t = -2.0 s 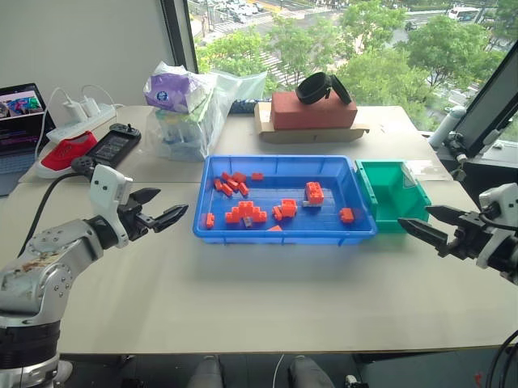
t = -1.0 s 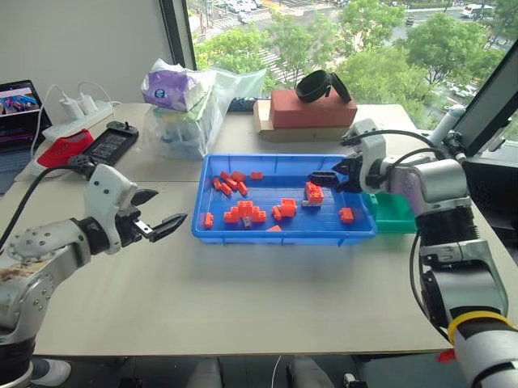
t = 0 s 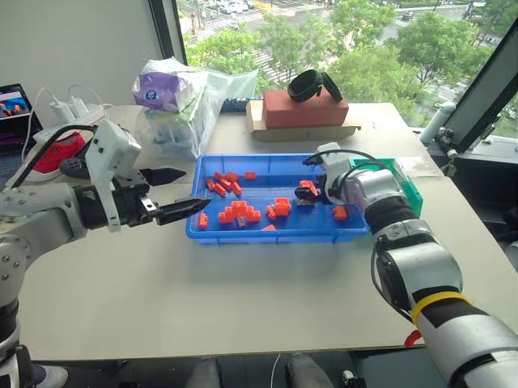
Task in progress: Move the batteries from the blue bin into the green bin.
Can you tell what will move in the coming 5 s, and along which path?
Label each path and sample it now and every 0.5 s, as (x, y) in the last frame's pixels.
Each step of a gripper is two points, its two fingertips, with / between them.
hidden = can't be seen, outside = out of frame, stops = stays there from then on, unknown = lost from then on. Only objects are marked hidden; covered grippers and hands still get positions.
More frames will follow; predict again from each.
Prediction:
silver battery: (306, 202) (305, 202) (303, 201) (302, 201) (302, 201) (311, 182) (322, 159) (333, 135) (363, 146) (371, 183) hidden
large red brick: (308, 191) (281, 177) (251, 167) (248, 178) (244, 189) (247, 189) (249, 189) (252, 189) stops
left gripper: (211, 200)/(186, 172) (220, 194)/(195, 165) (231, 183)/(205, 154) (249, 190)/(227, 160) (268, 196)/(248, 165) (267, 195)/(247, 165) (265, 195)/(245, 165) (264, 195)/(244, 165) (268, 187)/(247, 158) (271, 178)/(249, 150) (234, 185)/(211, 158)
right gripper: (295, 192)/(308, 185) (273, 182)/(286, 173) (249, 175)/(261, 164) (278, 184)/(291, 165) (307, 192)/(320, 166) (306, 184)/(319, 164) (318, 163)/(327, 149) (330, 141)/(336, 134) (362, 141)/(372, 127) (373, 164)/(387, 138) (311, 195)/(322, 174)

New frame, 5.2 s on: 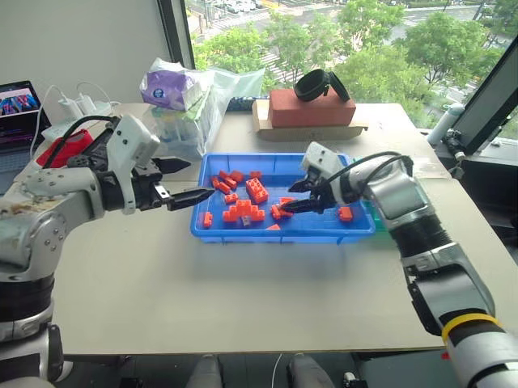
silver battery: hidden hidden hidden (285, 189) (292, 188) (297, 205) stops
small orange-red brick: (287, 202) (284, 202) (269, 163) (244, 114) (236, 125) stops
square red brick: (287, 210) (284, 209) (283, 204) (287, 190) (294, 189) (297, 208) (295, 209) (295, 209) (293, 194) (302, 188) (310, 191)
left gripper: (215, 190)/(192, 163) (216, 193)/(191, 166) (222, 196)/(196, 169) (228, 198)/(202, 172) (231, 200)/(205, 174) (235, 203)/(210, 176) (237, 202)/(212, 174) (235, 203)/(210, 175) stops
right gripper: (279, 208)/(288, 190) (278, 212)/(286, 195) (278, 209)/(286, 194) (284, 197)/(291, 186) (291, 197)/(298, 185) (293, 214)/(302, 200) (290, 212)/(301, 193) (291, 216)/(296, 202) (290, 200)/(297, 188) (297, 184)/(305, 170) (296, 199)/(305, 183)

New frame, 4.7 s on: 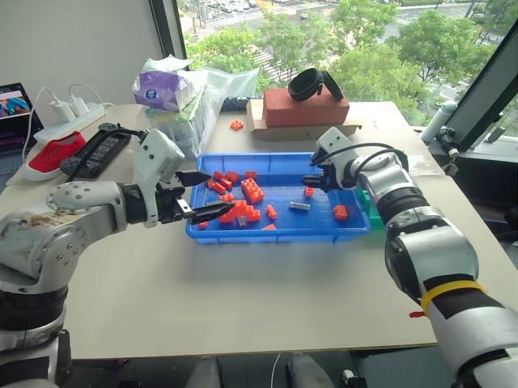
silver battery: hidden hidden hidden (375, 191) (369, 187) (362, 182) (375, 187) (371, 186) (371, 186) (367, 184) (364, 183)
silver battery: (299, 206) (299, 206) (310, 188) (356, 132) (362, 168) (366, 196) (376, 198) (373, 198) (373, 198) (371, 197) (368, 196)
red brick pyramid: (240, 212) (240, 212) (240, 212) (241, 212) (237, 212) (231, 213) (240, 212) (239, 212) (240, 214) (271, 205) (302, 197)
left gripper: (234, 204)/(210, 176) (232, 203)/(208, 175) (234, 201)/(210, 173) (244, 187)/(218, 160) (236, 186)/(209, 160) (219, 188)/(191, 164) (175, 202)/(142, 179) (190, 205)/(159, 180) (189, 205)/(158, 183) (186, 209)/(157, 184) (183, 213)/(157, 186)
right gripper: (301, 180)/(310, 164) (294, 206)/(303, 191) (306, 191)/(313, 184) (350, 132)/(357, 124) (349, 146)/(363, 130) (316, 150)/(338, 124) (235, 217)/(242, 189) (229, 223)/(237, 196) (233, 210)/(240, 199) (259, 193)/(270, 176) (285, 175)/(301, 153)

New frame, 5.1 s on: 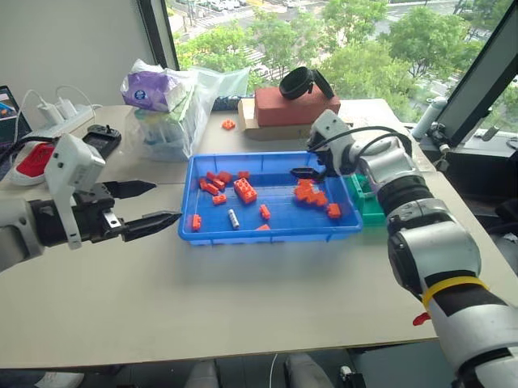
silver battery: (233, 219) (232, 219) (234, 219) (240, 221) (265, 227) (270, 228) (270, 228) (272, 229) (274, 230) (281, 213) (326, 166)
square red brick: (305, 187) hidden hidden hidden hidden hidden hidden hidden hidden hidden (314, 195)
red brick pyramid: (308, 195) hidden hidden hidden (309, 208) (310, 208) (312, 209) (312, 210) stops
narrow red brick: (265, 212) (264, 212) (265, 212) (267, 212) hidden (268, 211) (268, 211) (270, 212) (271, 215) (273, 215) (276, 214)
blue bin: (270, 198) (268, 198) (270, 198) (272, 198) (273, 198) (272, 198) (272, 198) (272, 199) (274, 205) (275, 205) (278, 205)
left gripper: (182, 213)/(157, 186) (175, 216)/(148, 189) (173, 218)/(144, 191) (175, 218)/(146, 191) (176, 220)/(147, 194) (180, 220)/(151, 194) (184, 218)/(155, 192) (185, 218)/(157, 191) (188, 217)/(160, 190) (199, 212)/(173, 185) (223, 208)/(198, 180)
right gripper: (290, 171)/(308, 149) (246, 196)/(260, 171) (222, 222)/(231, 196) (222, 227)/(232, 206) (241, 220)/(248, 205) (255, 220)/(260, 205) (263, 228)/(265, 211) (267, 229)/(269, 213) (271, 234)/(274, 218) (282, 217)/(285, 208) (326, 172)/(331, 164)

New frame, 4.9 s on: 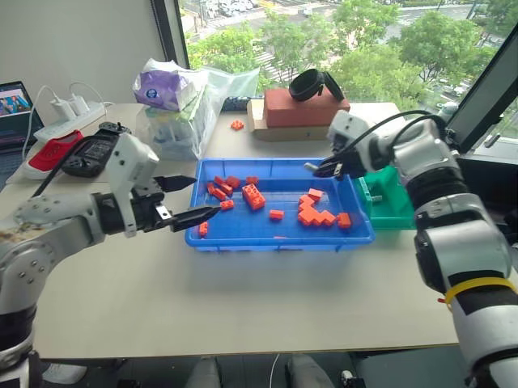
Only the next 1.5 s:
silver battery: (313, 168) (376, 158) (376, 188) (381, 188)
left gripper: (221, 208)/(197, 179) (229, 207)/(206, 180) (220, 208)/(197, 181) (181, 202)/(151, 179)
right gripper: (313, 174)/(319, 166) (375, 164)/(380, 157) (375, 180)/(383, 156) (365, 192)/(384, 171)

